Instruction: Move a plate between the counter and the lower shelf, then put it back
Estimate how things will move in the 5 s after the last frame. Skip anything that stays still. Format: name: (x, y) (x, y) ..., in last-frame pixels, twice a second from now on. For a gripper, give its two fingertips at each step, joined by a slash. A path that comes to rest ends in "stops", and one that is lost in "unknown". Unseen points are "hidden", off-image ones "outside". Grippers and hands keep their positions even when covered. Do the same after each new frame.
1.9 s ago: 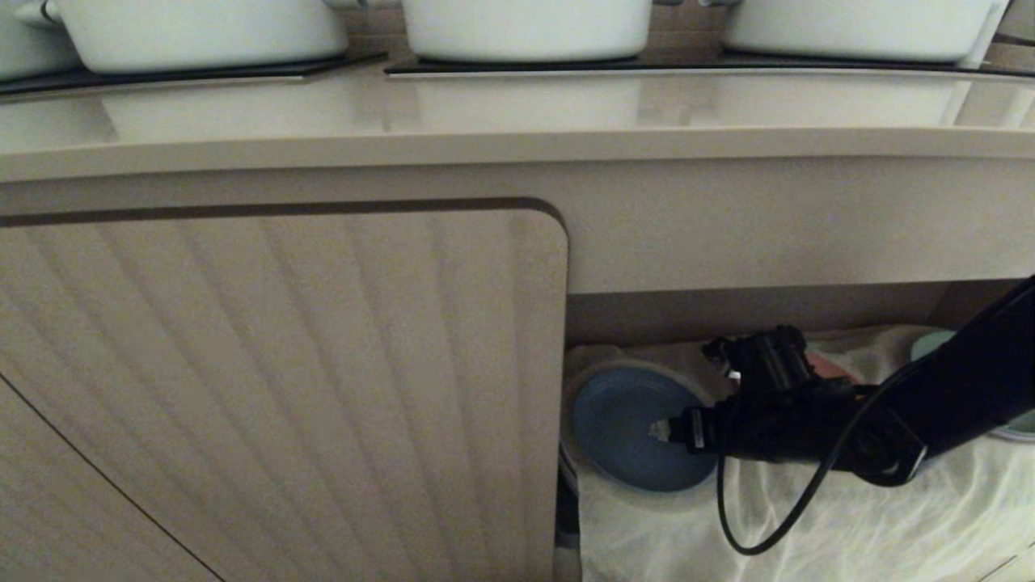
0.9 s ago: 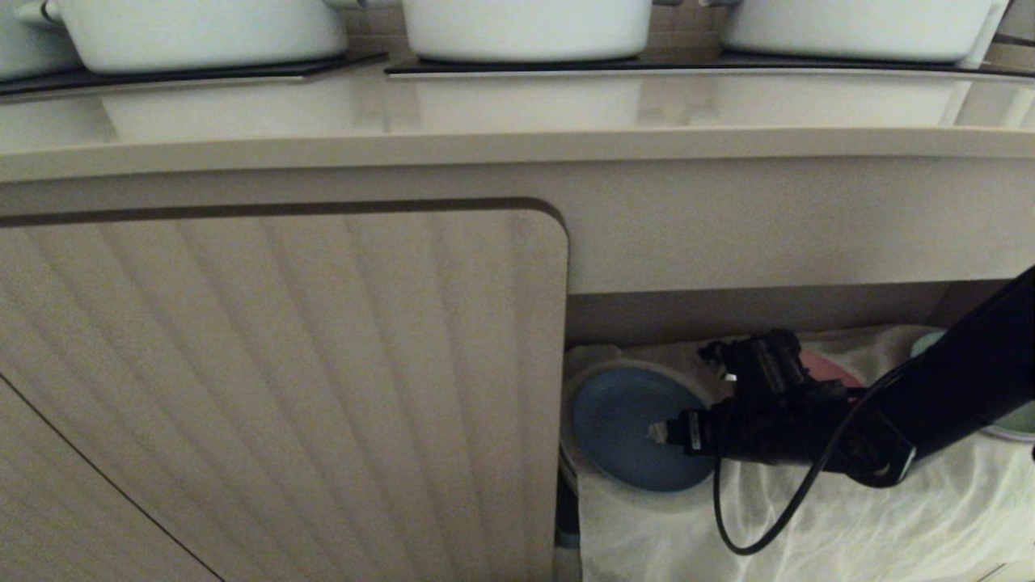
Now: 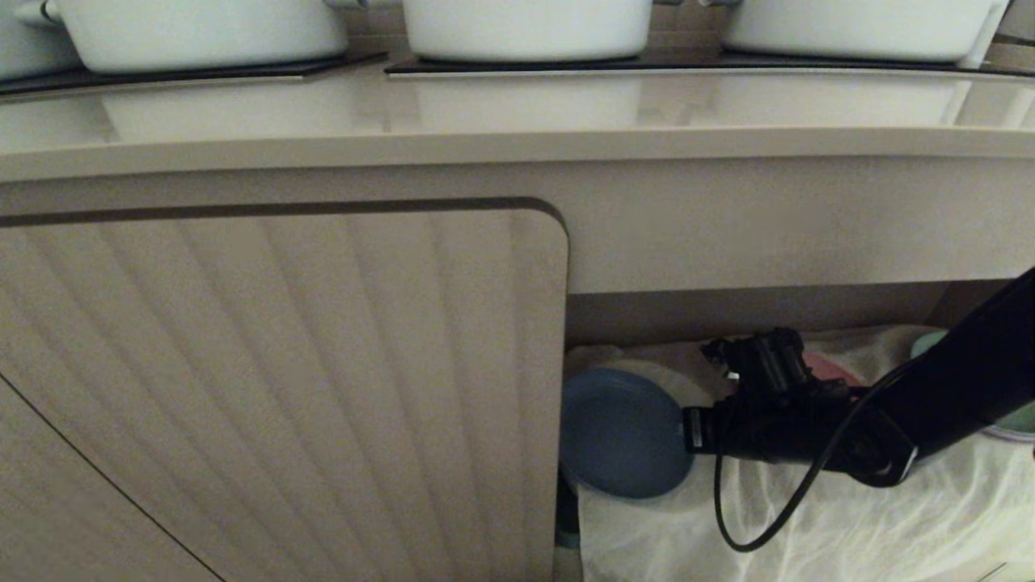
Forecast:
blue plate: (623, 433) (625, 436) (632, 453) (641, 468) (653, 472) (664, 474) (676, 475) (685, 480) (699, 490) (727, 515) (752, 548)
robot's right gripper: (681, 435)/(684, 435) (683, 436)/(686, 437) (695, 447)/(698, 447) (707, 452)/(710, 452) (717, 454)/(720, 454) (729, 459)/(732, 459) (748, 467)/(751, 467) (757, 472)/(760, 472) (774, 481)/(777, 481) (807, 506)/(811, 507) (837, 542)/(841, 542)

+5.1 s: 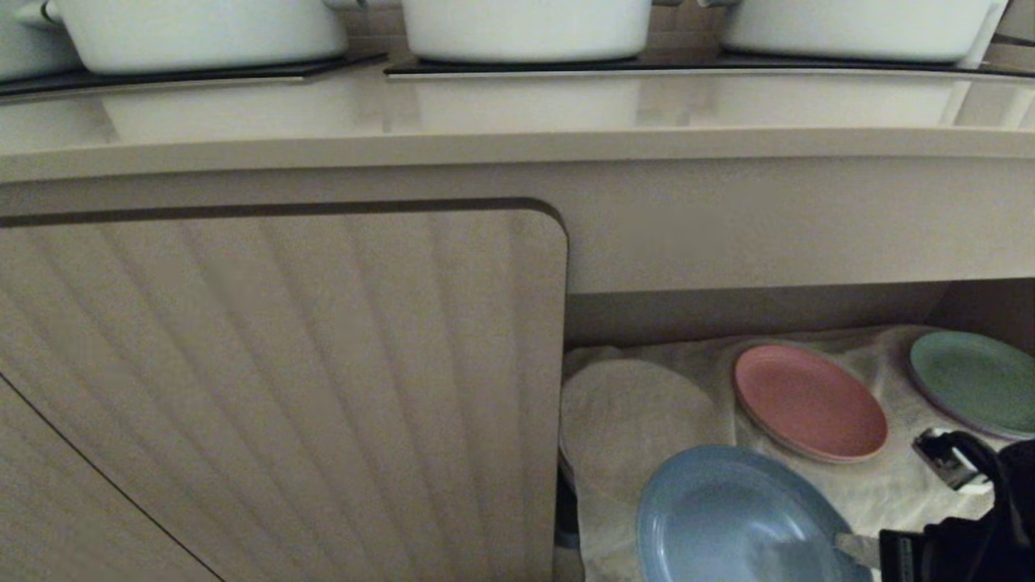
blue plate: (755, 553) (779, 580) (785, 580) stops
robot's right gripper: (841, 547)/(845, 547) outside outside outside outside outside outside outside outside outside outside

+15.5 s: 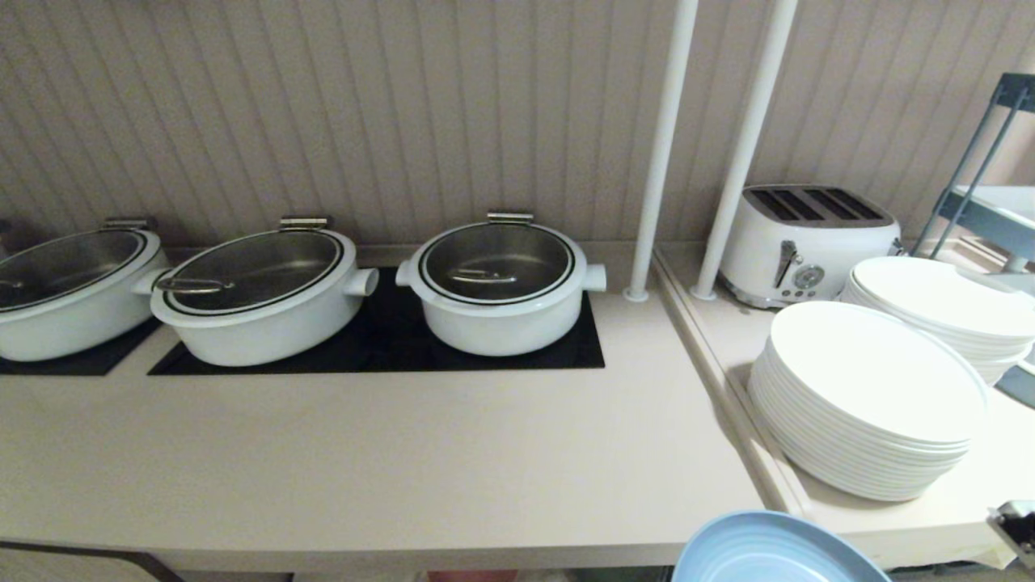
blue plate: (796, 580) (795, 580) (794, 580) (781, 579) (752, 553) (717, 519) (658, 488) (620, 480) (610, 475) stops
robot's right gripper: outside outside outside outside (838, 537)/(842, 537) (797, 497)/(800, 497) (733, 473)/(736, 474) (691, 467)/(694, 467) (678, 462)/(681, 463) (676, 468)/(678, 468) (668, 459)/(676, 460)

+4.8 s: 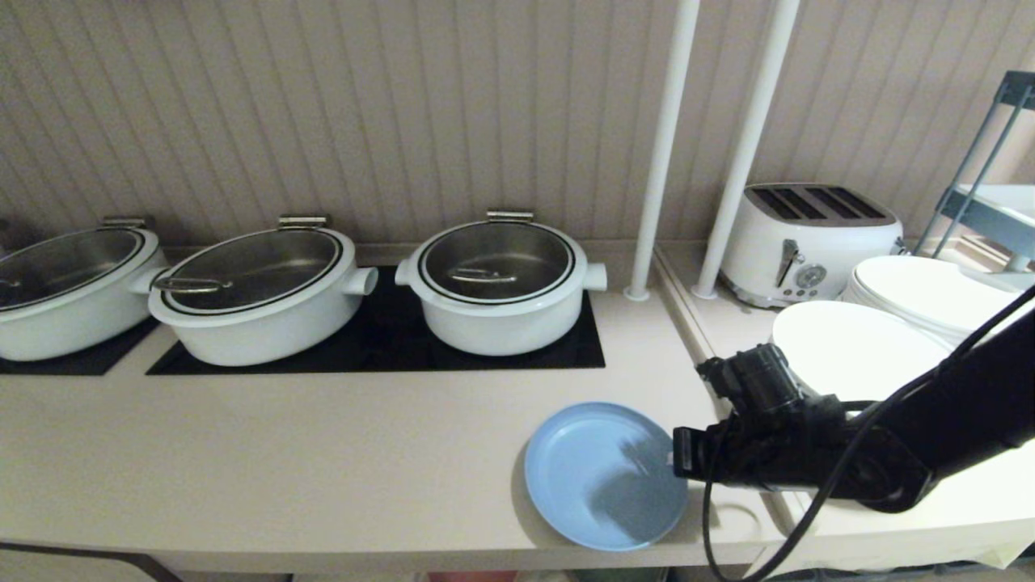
robot's right gripper: (673, 464)/(676, 464) (655, 457)/(688, 463) (649, 456)/(704, 466) (681, 453)/(720, 459) (782, 387)/(785, 387) (969, 519)/(973, 518) outside outside stops

